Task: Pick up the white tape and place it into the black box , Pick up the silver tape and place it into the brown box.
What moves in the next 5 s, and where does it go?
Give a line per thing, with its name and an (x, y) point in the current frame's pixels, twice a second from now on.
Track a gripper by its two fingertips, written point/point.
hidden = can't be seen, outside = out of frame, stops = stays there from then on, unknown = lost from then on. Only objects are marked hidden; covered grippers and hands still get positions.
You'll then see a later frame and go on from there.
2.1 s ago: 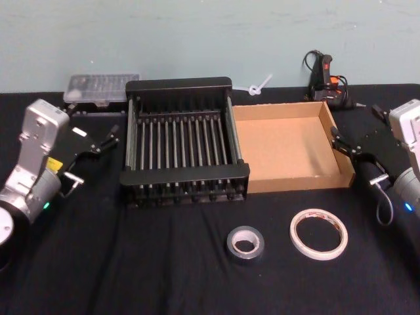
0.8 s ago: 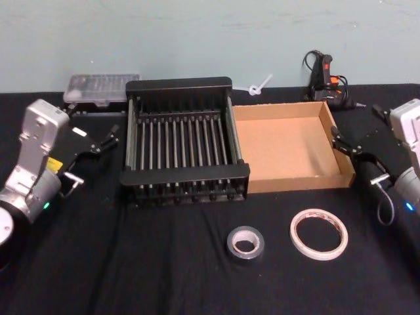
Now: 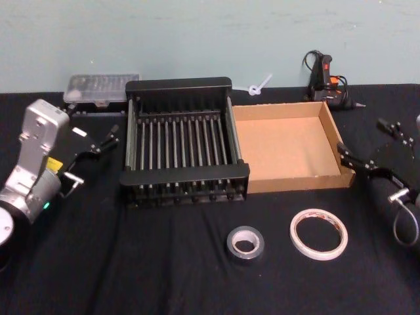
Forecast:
robot's right gripper: (339, 143)/(376, 123) (329, 180)/(363, 158) (323, 205)/(354, 183) (319, 218)/(349, 198) (315, 223)/(344, 204) (312, 227)/(341, 208) (312, 228)/(341, 209) (312, 227)/(341, 208) (312, 228)/(341, 209) (316, 224)/(335, 211) (325, 220)/(330, 216)

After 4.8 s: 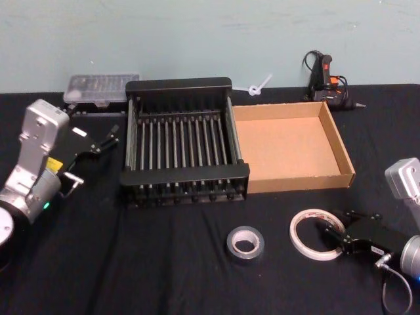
white tape roll: (318, 235) (316, 238) (311, 219) (306, 200) (294, 173) (274, 147) (241, 131) (225, 133) (214, 138) (208, 144) (207, 150)
robot's right gripper: (320, 222)/(332, 214) (326, 219)/(330, 217) (326, 219)/(329, 216) (322, 190)/(325, 188) (307, 155)/(310, 153) (285, 126)/(289, 124) (252, 111)/(255, 108) (220, 105)/(223, 102) (218, 104)/(221, 101) (213, 107)/(224, 98) (207, 113)/(230, 93)

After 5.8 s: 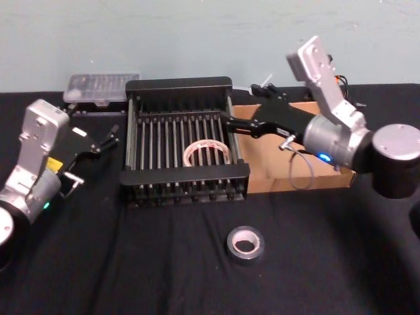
robot's right gripper: (223, 113)/(251, 90) (254, 144)/(282, 118) (261, 195)/(286, 166) (254, 231)/(276, 201) (250, 239)/(271, 209) (245, 237)/(267, 209) (241, 239)/(263, 210) (239, 239)/(260, 210) (239, 240)/(260, 211) (239, 240)/(260, 211) (242, 236)/(257, 215)

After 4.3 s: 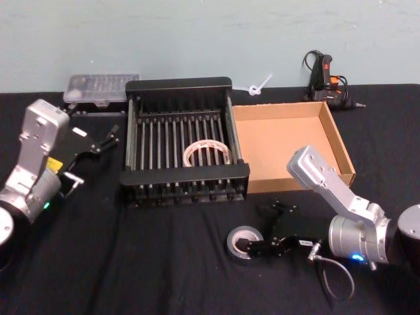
silver tape roll: (245, 245) (245, 245) (248, 243) (249, 242) (260, 221) (274, 196) (287, 171) (304, 141) (304, 137) (301, 156) (301, 156)
robot's right gripper: (239, 240)/(260, 211) (240, 238)/(258, 212) (245, 231)/(254, 219) (249, 228)/(253, 222) (249, 227)/(253, 222) (261, 201)/(265, 196) (292, 156)/(296, 152) (308, 129)/(313, 126) (309, 125)/(314, 122) (305, 126)/(316, 120) (297, 131)/(322, 117)

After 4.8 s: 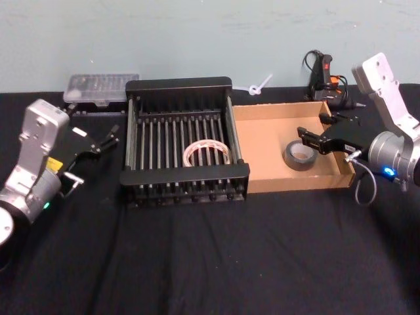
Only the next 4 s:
robot's right gripper: (300, 129)/(319, 118) (295, 133)/(325, 115) (295, 133)/(325, 115) (307, 108)/(343, 86) (316, 116)/(353, 93) stops

